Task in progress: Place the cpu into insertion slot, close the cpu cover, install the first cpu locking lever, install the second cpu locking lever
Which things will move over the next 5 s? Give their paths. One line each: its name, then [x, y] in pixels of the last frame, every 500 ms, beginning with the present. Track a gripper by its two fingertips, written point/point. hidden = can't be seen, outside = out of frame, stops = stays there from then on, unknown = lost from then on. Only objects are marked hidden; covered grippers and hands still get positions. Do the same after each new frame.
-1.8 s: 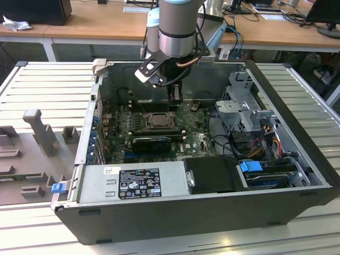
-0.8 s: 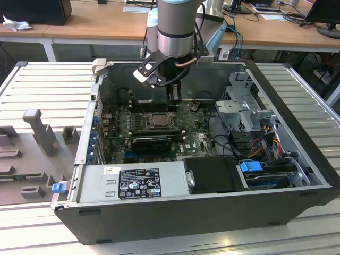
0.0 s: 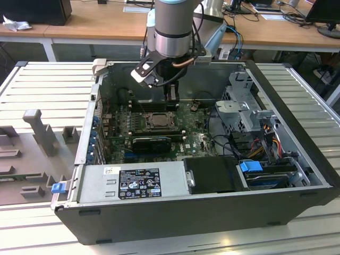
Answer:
gripper: [170, 111]/[170, 110] [167, 111]/[167, 111] [163, 111]/[163, 111] [160, 111]/[160, 111] [160, 111]/[160, 111] [160, 110]/[160, 110] [160, 109]/[160, 109] [160, 108]/[160, 108] [160, 107]/[160, 107] stops

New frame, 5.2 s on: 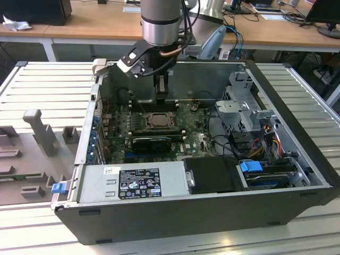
gripper: [160, 104]/[160, 104] [160, 102]/[160, 102] [160, 102]/[160, 101] [160, 101]/[160, 101] [160, 100]/[160, 100] [161, 99]/[161, 99] [161, 97]/[161, 97] [161, 96]/[161, 95] [161, 95]/[161, 94] stops

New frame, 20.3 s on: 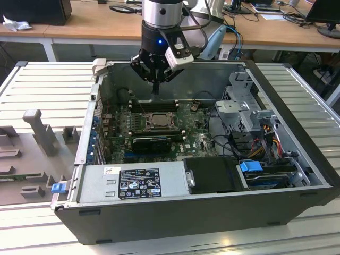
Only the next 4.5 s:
gripper: [156, 94]/[155, 94] [155, 94]/[155, 94] [155, 94]/[155, 94] [155, 94]/[155, 94] [155, 94]/[155, 94] [155, 94]/[155, 94] [153, 96]/[153, 96] [149, 97]/[149, 97] stops

